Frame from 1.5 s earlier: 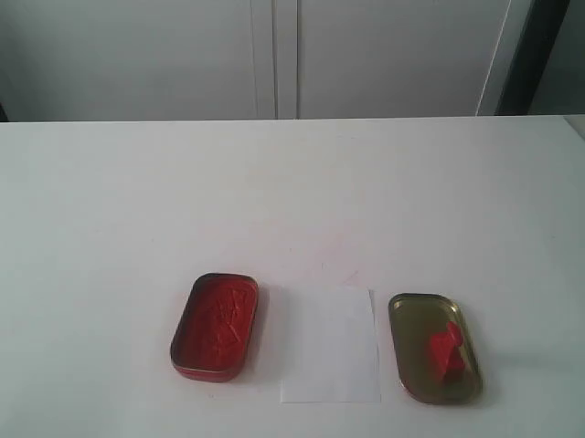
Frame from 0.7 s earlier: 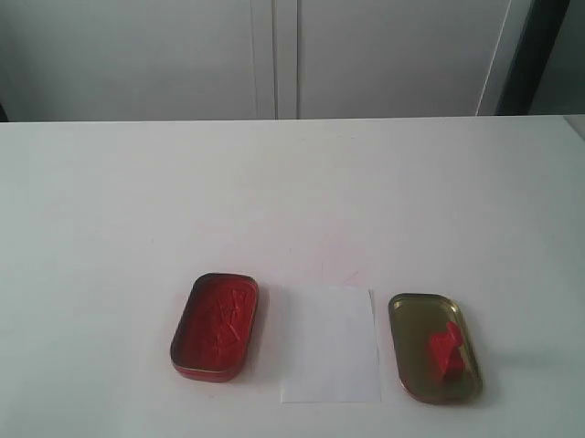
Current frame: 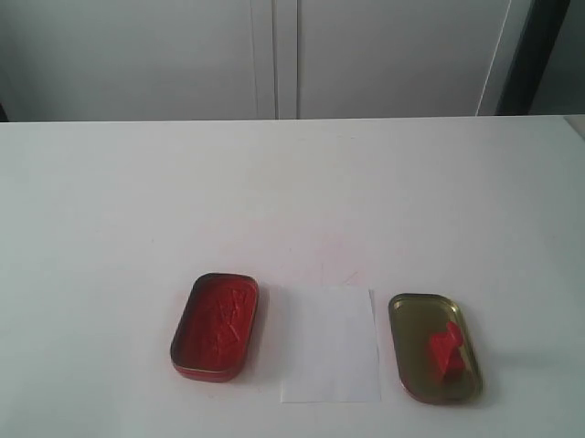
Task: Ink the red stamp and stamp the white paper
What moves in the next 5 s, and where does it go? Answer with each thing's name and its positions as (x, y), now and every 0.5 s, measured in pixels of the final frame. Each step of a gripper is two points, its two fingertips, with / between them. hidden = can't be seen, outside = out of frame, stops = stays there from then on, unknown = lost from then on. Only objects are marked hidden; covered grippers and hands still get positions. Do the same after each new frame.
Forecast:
robot's right gripper: outside outside outside outside outside outside (578, 330)/(578, 330) (533, 332)/(533, 332) (454, 338)/(454, 338) (441, 328)/(464, 325) (437, 340)/(460, 338)

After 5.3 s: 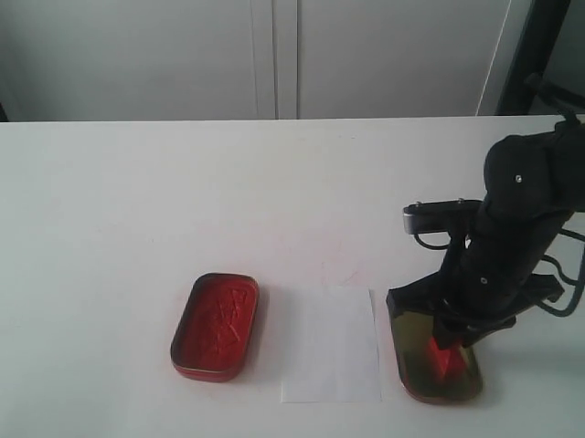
red stamp: (447, 350) (447, 350) (448, 340) (422, 295) (352, 263) (261, 276) (207, 306) (214, 308) (220, 310) stops
robot's right gripper: (435, 347)/(458, 345) (437, 355)/(455, 354) (439, 348)/(453, 347) (426, 296)/(439, 295) (345, 257)/(358, 253) (253, 280)/(265, 274) (204, 312)/(216, 304) (212, 304)/(223, 296) (215, 306)/(226, 299) (219, 318)/(229, 310) (218, 319)/(228, 312)

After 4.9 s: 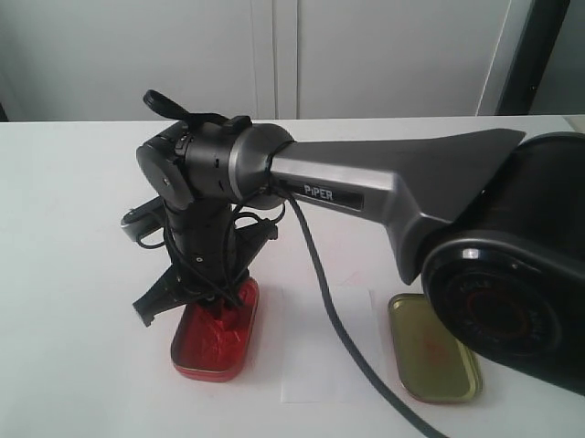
red stamp: (222, 311) (222, 311) (222, 311) (223, 311) (224, 311) (218, 297) (216, 295) (240, 295) (301, 296) (342, 311) (330, 327)
robot's right gripper: (218, 319)/(228, 312) (216, 316)/(227, 309) (215, 313)/(226, 306) (216, 311)/(227, 303) (217, 311)/(228, 304) (212, 297)/(223, 290) (211, 295)/(223, 288) (217, 297)/(228, 290) (308, 288)/(319, 281) (338, 316)/(349, 310) (323, 330)/(334, 325)

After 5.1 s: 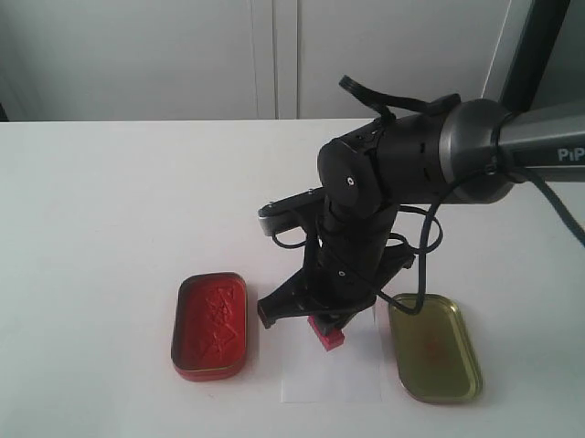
red stamp: (327, 328) (328, 332) (330, 334) (332, 336) (333, 337) (333, 337) (333, 337) (333, 337) (331, 335) (327, 326) (325, 309)
robot's right gripper: (321, 329)/(332, 324) (318, 328)/(329, 323) (328, 340)/(339, 335) (331, 350)/(342, 344) (333, 353)/(344, 347) (333, 353)/(343, 347) (332, 352)/(343, 347) (332, 352)/(343, 346) (330, 349)/(341, 343) (319, 330)/(330, 325) (318, 307)/(329, 303)

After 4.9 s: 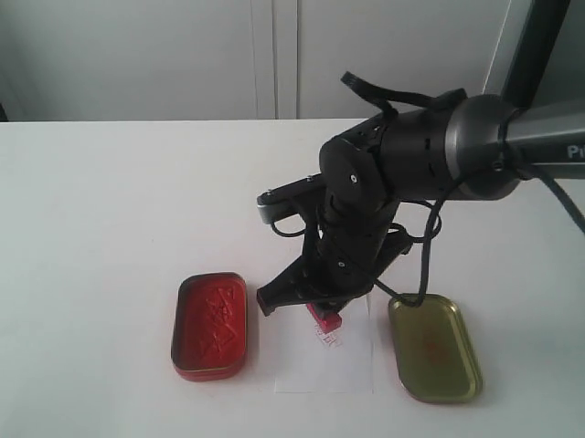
red stamp: (324, 311) (326, 297) (327, 282) (335, 267) (353, 250) (355, 250) (355, 255) (360, 258) stops
robot's right gripper: (318, 311)/(329, 306) (318, 302)/(328, 297) (320, 294)/(331, 291) (335, 247)/(345, 249) (348, 233)/(355, 238) (338, 248)/(345, 253) (335, 247)/(354, 260) (342, 247)/(372, 264) (375, 241)/(396, 248) (390, 252)/(390, 252) (442, 257)/(443, 257)

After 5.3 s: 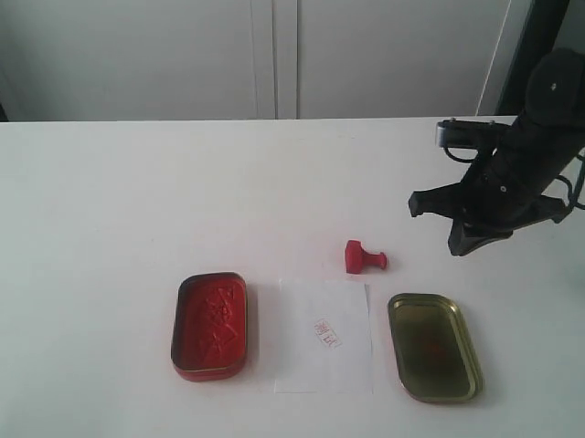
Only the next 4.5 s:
robot's right gripper: (451, 252)/(451, 252) (487, 246)/(487, 246) (538, 238)/(538, 238) outside outside outside outside outside outside outside

